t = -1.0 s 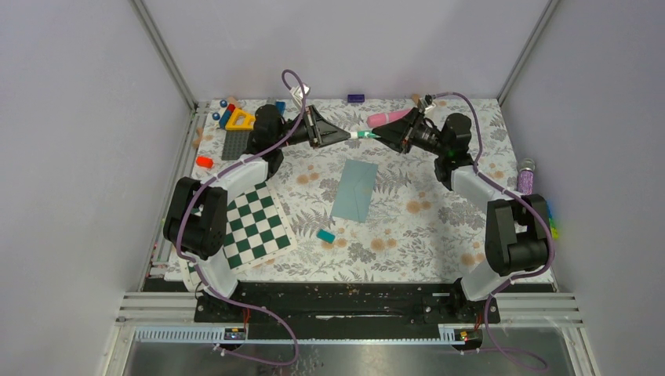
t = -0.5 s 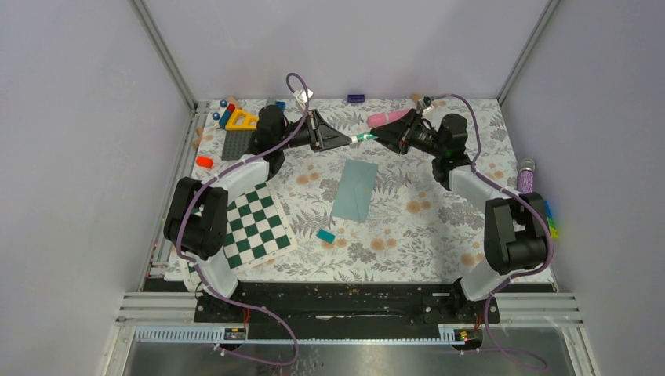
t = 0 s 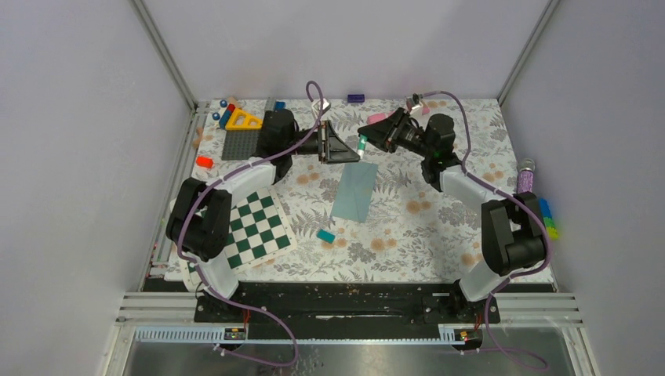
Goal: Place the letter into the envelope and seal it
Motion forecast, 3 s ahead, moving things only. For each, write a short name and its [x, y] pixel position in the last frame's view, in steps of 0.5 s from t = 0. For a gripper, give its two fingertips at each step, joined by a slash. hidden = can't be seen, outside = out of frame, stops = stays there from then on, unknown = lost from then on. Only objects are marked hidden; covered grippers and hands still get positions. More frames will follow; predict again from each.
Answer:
green and white glue stick: [362, 145] [350, 166] [353, 161] [383, 173] [414, 184] [422, 188] [424, 189]
robot's left gripper: [358, 156]/[359, 155] [345, 146]/[350, 139] [349, 149]/[356, 144] [321, 151]/[339, 150] [315, 179]/[334, 179] [319, 192]/[337, 193] [314, 186]/[333, 190]
robot's right gripper: [357, 131]/[358, 134] [346, 149]/[347, 151] [347, 146]/[349, 149] [400, 164]/[405, 165] [414, 185]/[420, 185] [415, 182]/[425, 181] [413, 178]/[434, 174]

